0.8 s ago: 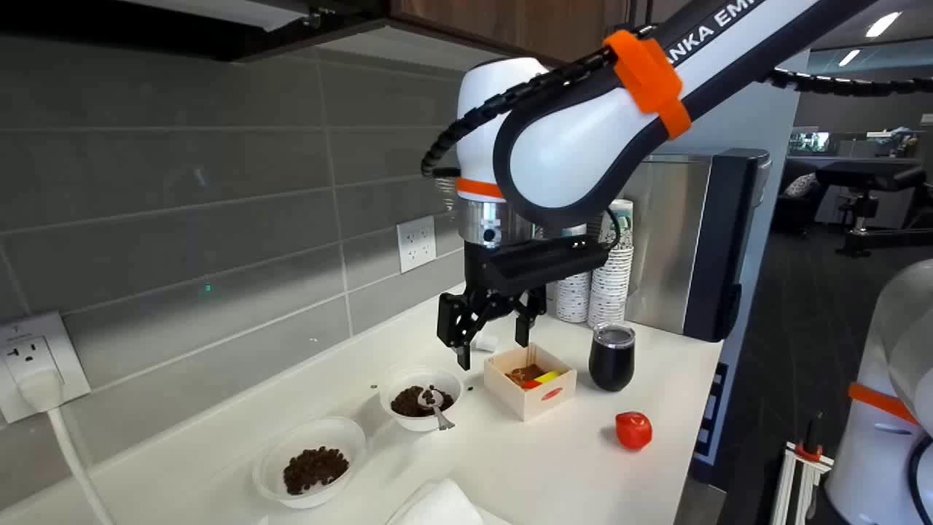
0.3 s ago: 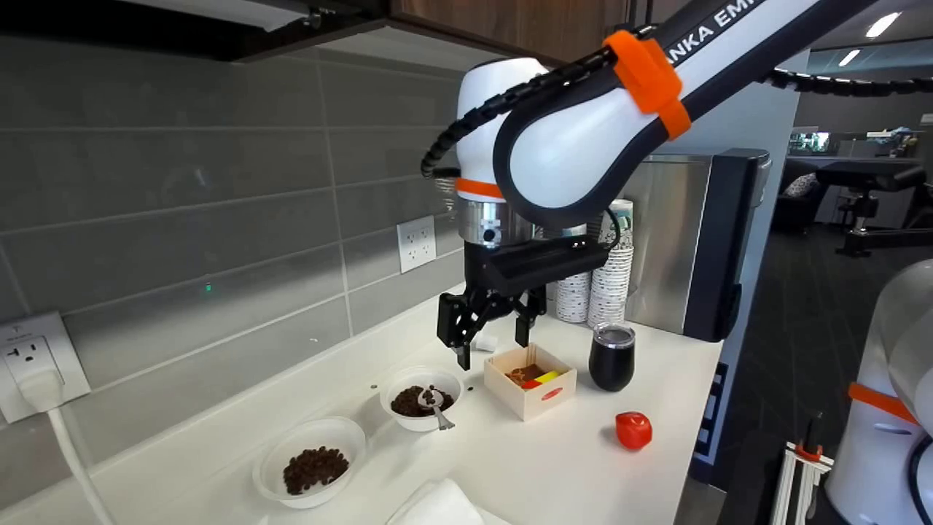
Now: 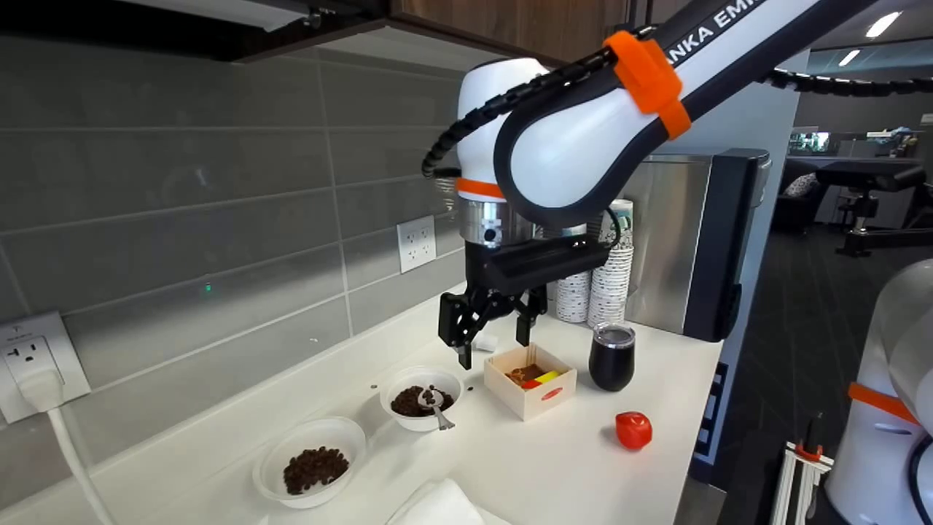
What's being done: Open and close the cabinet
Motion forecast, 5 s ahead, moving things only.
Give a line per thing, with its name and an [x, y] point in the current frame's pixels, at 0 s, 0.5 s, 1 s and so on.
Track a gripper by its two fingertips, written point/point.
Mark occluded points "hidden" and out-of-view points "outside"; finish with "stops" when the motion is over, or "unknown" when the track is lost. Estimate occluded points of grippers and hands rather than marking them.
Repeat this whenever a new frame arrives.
gripper: [521, 343]/[469, 364] [551, 324]/[503, 345] [601, 250]/[555, 268] [650, 155]/[601, 174] [685, 67]/[631, 81] outside outside outside outside outside outside

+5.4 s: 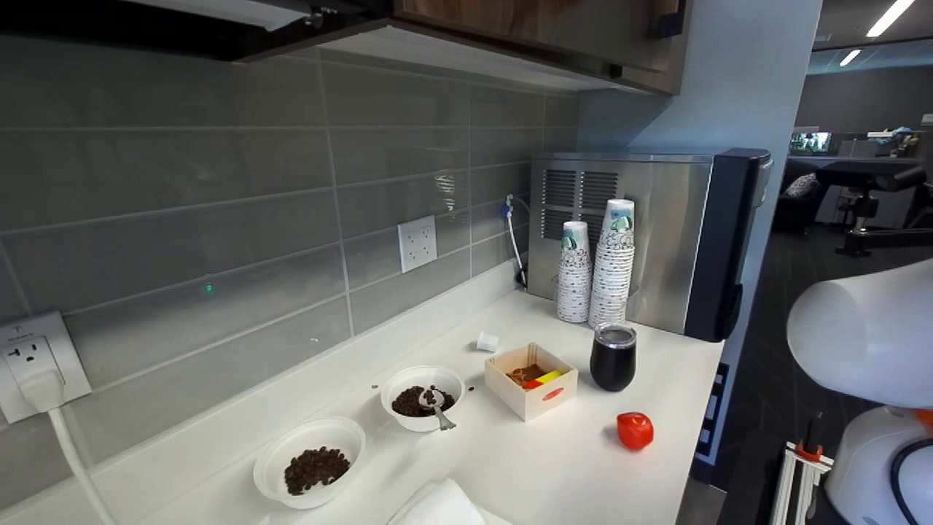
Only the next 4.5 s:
dark wooden cabinet door: [557, 26] [579, 25] [601, 22] [607, 22] [611, 22] [612, 22] [597, 23] [573, 25] [556, 25] [539, 26]

